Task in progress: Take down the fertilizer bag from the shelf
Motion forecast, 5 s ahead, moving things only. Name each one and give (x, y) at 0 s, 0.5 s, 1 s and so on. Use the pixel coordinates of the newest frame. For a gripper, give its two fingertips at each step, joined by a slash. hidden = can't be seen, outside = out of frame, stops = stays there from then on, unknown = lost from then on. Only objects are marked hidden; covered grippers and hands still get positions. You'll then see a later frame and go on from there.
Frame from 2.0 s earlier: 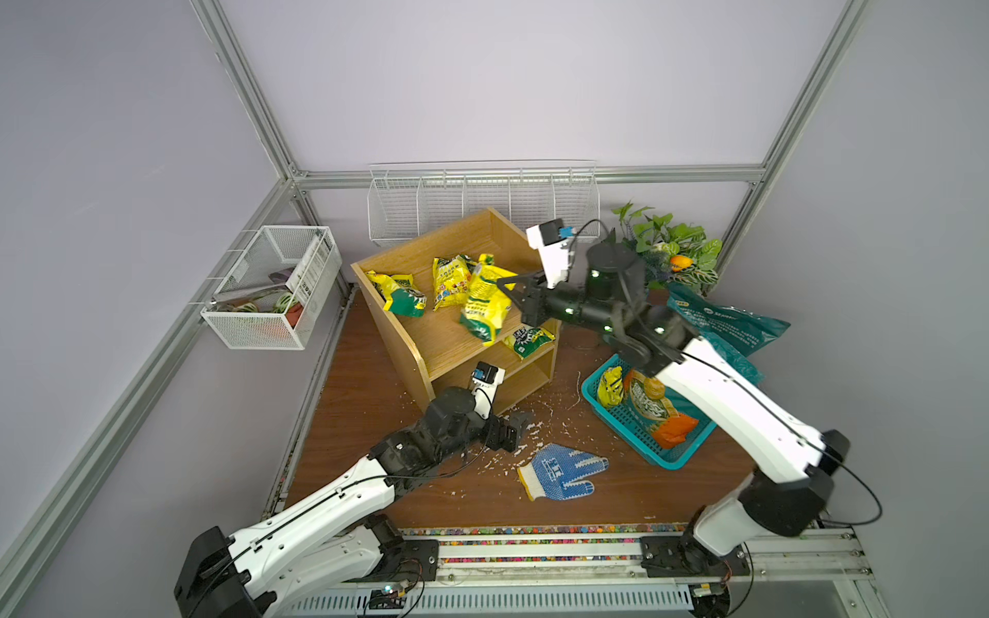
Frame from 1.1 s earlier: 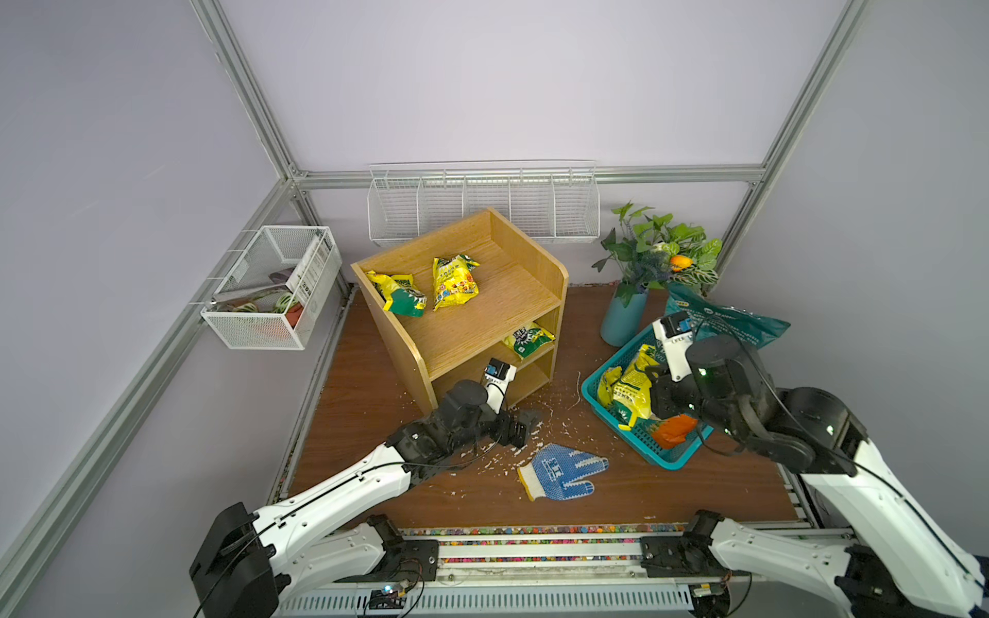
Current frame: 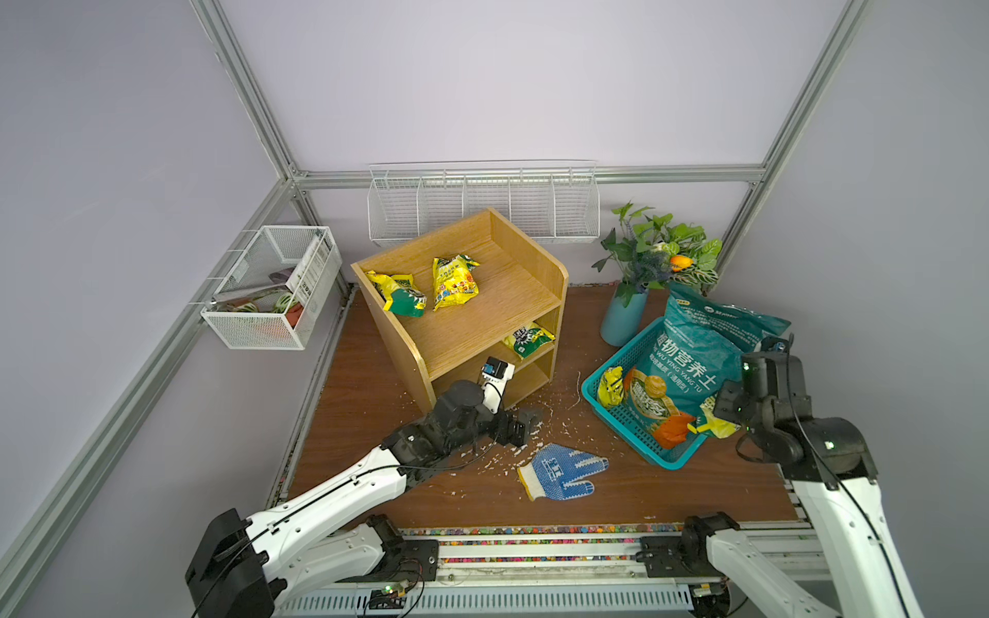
yellow fertilizer bag: (454, 280) (454, 280) (454, 280) (454, 280) (454, 280) (454, 280) (454, 280) (454, 280) (454, 280) (455, 280) (476, 279)
robot's left gripper: (505, 394)/(540, 413) (504, 394)/(540, 412) (505, 395)/(540, 413) (505, 395)/(540, 413) (504, 395)/(539, 413) (504, 396)/(539, 414) (505, 395)/(540, 413) (498, 392)/(535, 407) (491, 396)/(528, 410) stops
robot's right gripper: (740, 392)/(742, 393) (716, 382)/(717, 382) (712, 364)/(713, 365) (710, 389)/(711, 390) (702, 406)/(703, 407) (730, 389)/(755, 408) (712, 335)/(737, 344) (536, 314)/(559, 306) (475, 294)/(499, 287) (458, 288)/(474, 286) (478, 282)/(480, 282)

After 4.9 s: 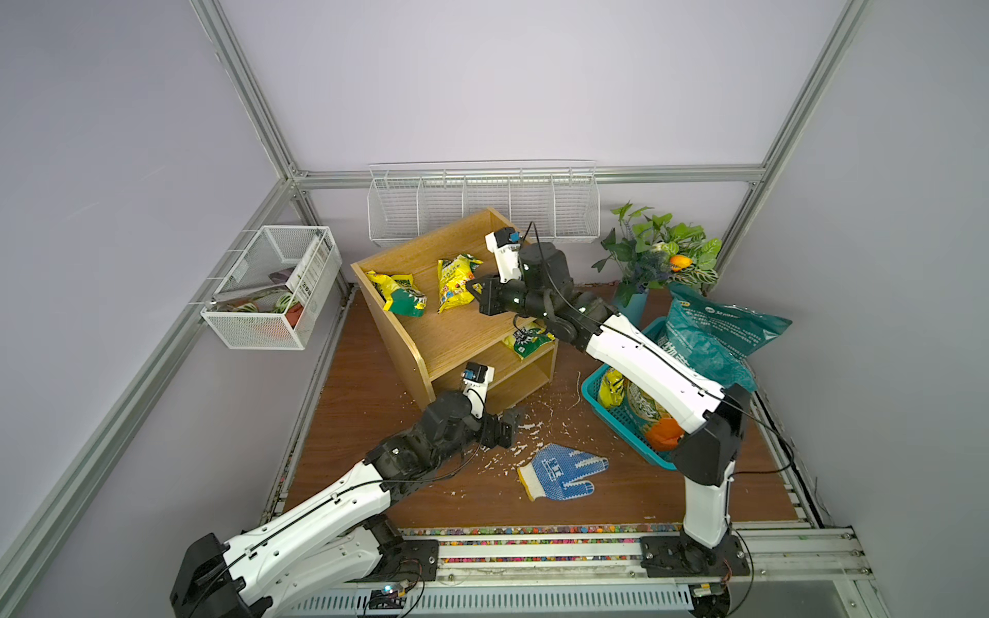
yellow fertilizer bag: (457, 281) (544, 292) (620, 363) (630, 398) (635, 410) (632, 412) (631, 413) (634, 417) (634, 417) hidden (630, 413)
green and yellow fertilizer bag: (529, 338) (529, 338) (529, 338) (529, 338) (529, 338) (529, 338) (529, 338) (528, 338) (525, 336) (528, 339) (565, 358)
robot's right gripper: (468, 283)/(470, 283) (571, 278)/(573, 277) (637, 356)/(640, 355) (640, 401)/(642, 402) (639, 409)/(641, 410) (626, 403)/(643, 411) (570, 371)/(591, 376) (508, 349)/(524, 354) (508, 347)/(522, 352) (522, 353)/(523, 353) (555, 344)/(556, 344)

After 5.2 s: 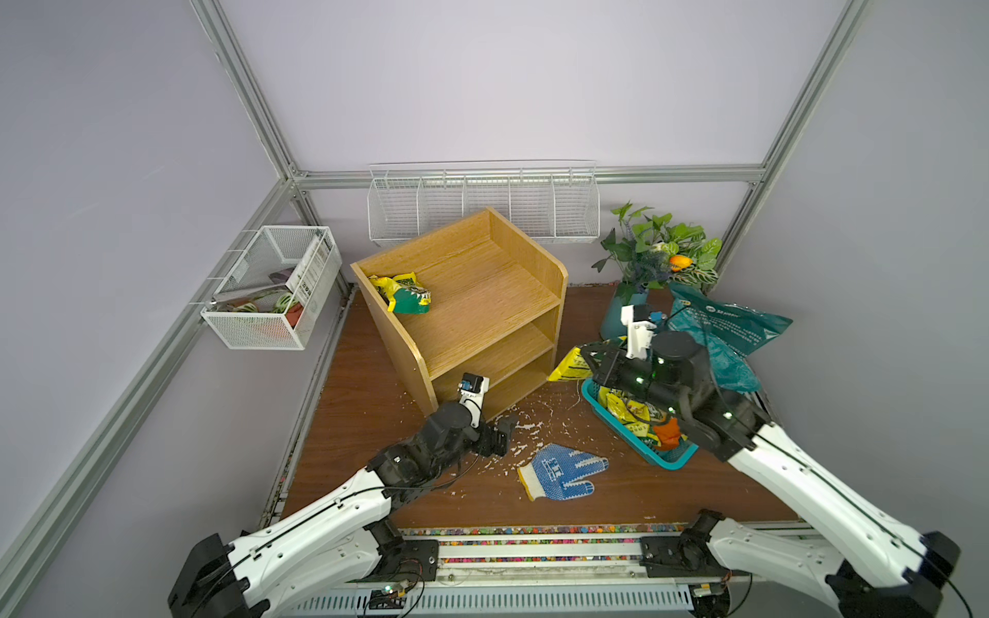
green and yellow fertilizer bag: (579, 365) (650, 411) (664, 431) stops
green and yellow spray bottle: (402, 294) (402, 294) (402, 294) (402, 294) (402, 294) (402, 294) (402, 294) (401, 293) (402, 288) (436, 266) (546, 263)
robot's left gripper: (478, 405)/(516, 419) (497, 394)/(534, 409) (496, 392)/(532, 408) (491, 393)/(529, 409) (491, 394)/(528, 409) (488, 393)/(526, 408) (478, 402)/(516, 417) stops
robot's right gripper: (581, 350)/(582, 350) (659, 408)/(661, 409) (680, 421)/(681, 422) (650, 428)/(652, 429) (643, 425)/(653, 433) (605, 362)/(628, 368) (485, 311)/(510, 306) (417, 311)/(444, 304) (410, 294)/(413, 294) (448, 274)/(451, 274) (578, 263)/(582, 262)

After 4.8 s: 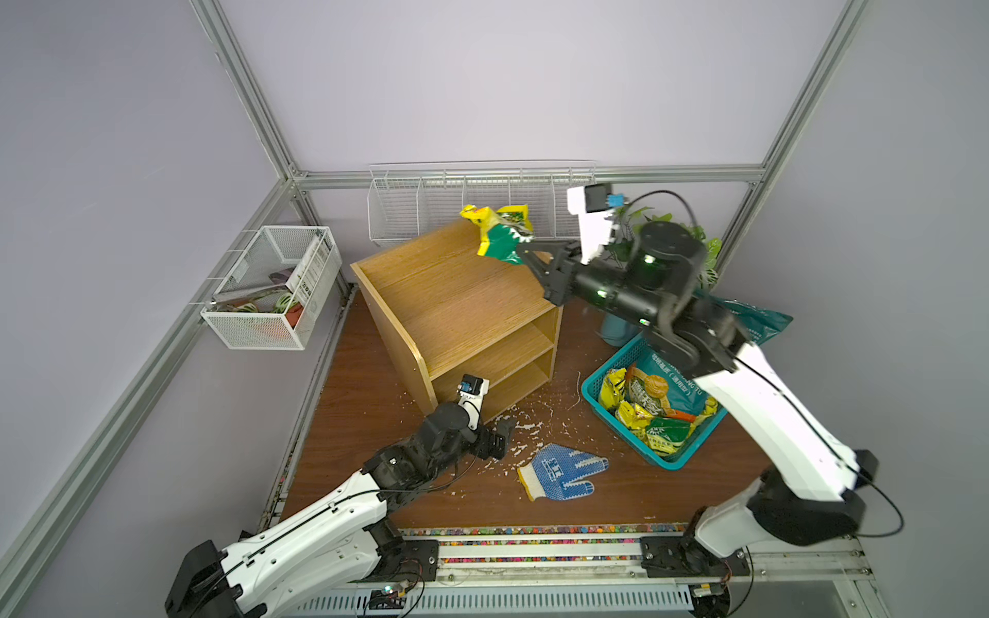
green and yellow spray bottle: (499, 233) (641, 321) (646, 381) (641, 380) (636, 374) (637, 379) stops
large teal soil bag: (705, 358) (705, 358) (705, 358) (705, 358) (707, 355) (708, 354) (708, 354) (708, 352) (709, 342) stops
robot's left gripper: (477, 407)/(514, 421) (493, 399)/(530, 416) (500, 395)/(536, 412) (495, 395)/(532, 412) (494, 396)/(530, 412) (487, 395)/(524, 412) (434, 421)/(475, 424) (369, 424)/(411, 402) (353, 403)/(392, 384) (357, 378)/(397, 367) (355, 373)/(395, 362)
robot's right gripper: (518, 247)/(521, 246) (645, 332)/(649, 332) (634, 388)/(636, 390) (640, 384)/(642, 386) (634, 379)/(637, 381) (630, 380)/(650, 390) (683, 358)/(720, 372) (702, 373)/(742, 391) (696, 363)/(732, 380) (682, 349)/(718, 361) (682, 356)/(719, 366)

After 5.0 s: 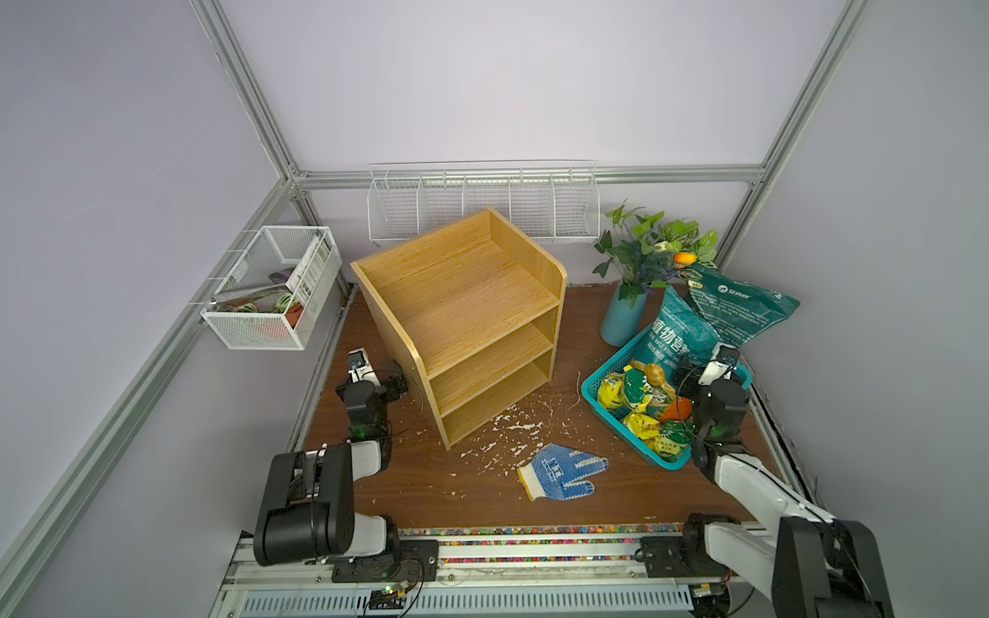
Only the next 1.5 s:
robot's right gripper: (682, 356)/(719, 366) (663, 337)/(699, 344) stops

